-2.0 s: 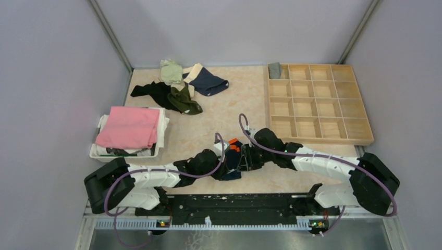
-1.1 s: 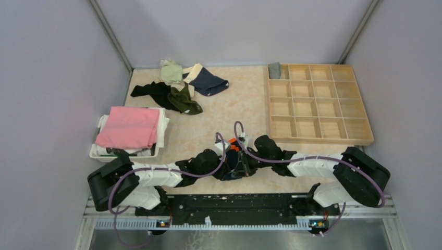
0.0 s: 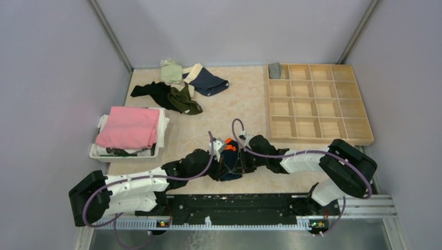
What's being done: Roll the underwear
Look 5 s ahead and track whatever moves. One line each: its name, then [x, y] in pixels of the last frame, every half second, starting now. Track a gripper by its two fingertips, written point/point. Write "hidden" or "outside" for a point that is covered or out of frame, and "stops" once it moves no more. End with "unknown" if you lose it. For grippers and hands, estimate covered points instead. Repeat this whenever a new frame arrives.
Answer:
robot's right gripper: [233, 171]/[233, 171] [233, 171]/[233, 171] [233, 171]/[233, 171] [232, 167]/[232, 167] [236, 171]/[236, 171] [236, 170]/[236, 170] [236, 170]/[236, 170] [238, 162]/[239, 162] [238, 154]/[241, 147] [239, 175]/[238, 167] [239, 179]/[236, 170]

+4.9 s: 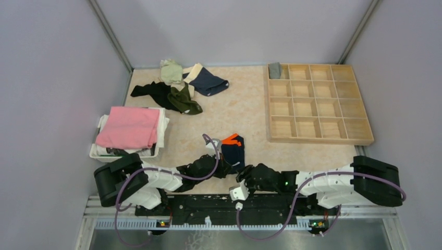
navy underwear with orange waistband: [233, 155] [233, 154] [232, 154] [227, 162] [223, 171] [223, 173] [224, 173] [224, 172] stops
robot's left gripper: [231, 167]/[231, 167] [232, 167]/[232, 167] [231, 166]/[231, 166] [217, 167]/[217, 167] [210, 166]/[210, 166] [210, 167]/[210, 167] [216, 170]/[216, 170] [221, 174]/[221, 174] stops
robot's right gripper: [239, 179]/[237, 170] [240, 173]/[238, 167] [238, 168]/[238, 168] [232, 179]/[232, 178] [225, 187]/[225, 186] [224, 185]/[224, 185] [225, 182]/[225, 182] [227, 179]/[227, 179] [227, 179]/[227, 178] [229, 177]/[229, 176] [231, 171]/[234, 170]

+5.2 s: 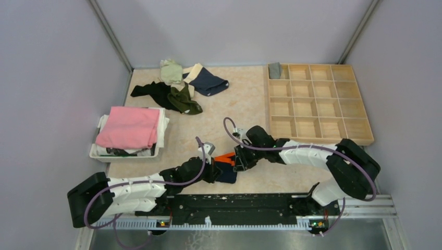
robot's right gripper: [234, 169]/[236, 168] [230, 166]/[231, 165] [229, 172]/[229, 171] [229, 172]/[230, 172] [230, 172]/[230, 172] [230, 172]/[230, 172] [234, 158]/[234, 157] [250, 141]/[257, 136] [237, 175]/[239, 163] [236, 184]/[234, 172] [234, 179]/[232, 170]

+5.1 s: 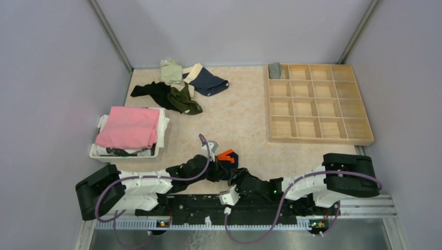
navy underwear with orange waistband: [227, 165] [226, 164] [222, 169] [219, 174] [217, 175] [218, 174] [219, 173] stops
robot's left gripper: [227, 172]/[227, 172] [225, 170]/[225, 170] [216, 167]/[216, 167] [214, 169]/[214, 169] [212, 172]/[212, 172] [210, 169]/[210, 169] [214, 167]/[214, 167] stops
robot's right gripper: [234, 178]/[232, 170] [233, 173]/[233, 173] [231, 179]/[231, 179] [226, 183]/[226, 182] [223, 182]/[223, 181] [223, 180]/[223, 180] [226, 176]/[226, 176] [227, 175]/[227, 175] [227, 174]/[228, 173] [225, 167]/[232, 159] [221, 169]/[227, 157]

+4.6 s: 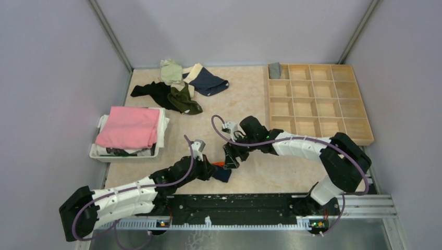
navy underwear with orange waistband: [221, 172] [221, 172] [221, 172] [221, 172] [226, 162] [237, 135] [258, 105] [281, 79] [278, 82] [277, 84] [277, 86]
robot's left gripper: [216, 168]/[216, 168] [216, 168]/[216, 168] [216, 168]/[216, 168] [216, 168]/[216, 168] [214, 167]/[214, 167] [207, 152]/[207, 152] [200, 156]/[205, 156] [199, 152]/[206, 152] stops
robot's right gripper: [224, 167]/[231, 157] [221, 170]/[226, 159] [218, 170]/[221, 162] [220, 171]/[221, 167] [220, 171]/[221, 170] [228, 157]/[229, 156] [261, 100]/[263, 99] [281, 80]/[283, 80] [278, 83]/[280, 83] [278, 86]/[279, 86] [276, 88]/[280, 88]

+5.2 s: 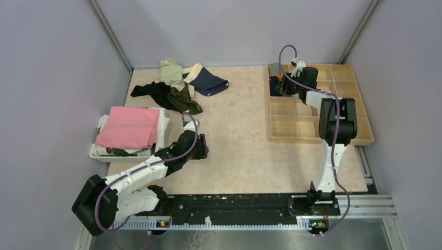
robot's left gripper: [199, 149]/[207, 149] [199, 149]/[207, 149] [199, 149]/[207, 149] [199, 149]/[208, 149] [199, 149]/[208, 149] [199, 149]/[208, 149] [199, 147]/[208, 148] [198, 119]/[209, 117] [184, 120]/[196, 118] [185, 130]/[197, 128] [185, 132]/[197, 130]
robot's right gripper: [275, 88]/[282, 88] [277, 84]/[285, 83] [281, 86]/[289, 86] [286, 86]/[287, 86] [287, 83]/[288, 83] [291, 88]/[293, 88] [293, 81]/[297, 81] [283, 96]/[290, 97] [242, 93]/[252, 92] [227, 81]/[237, 82] [221, 79]/[228, 82]

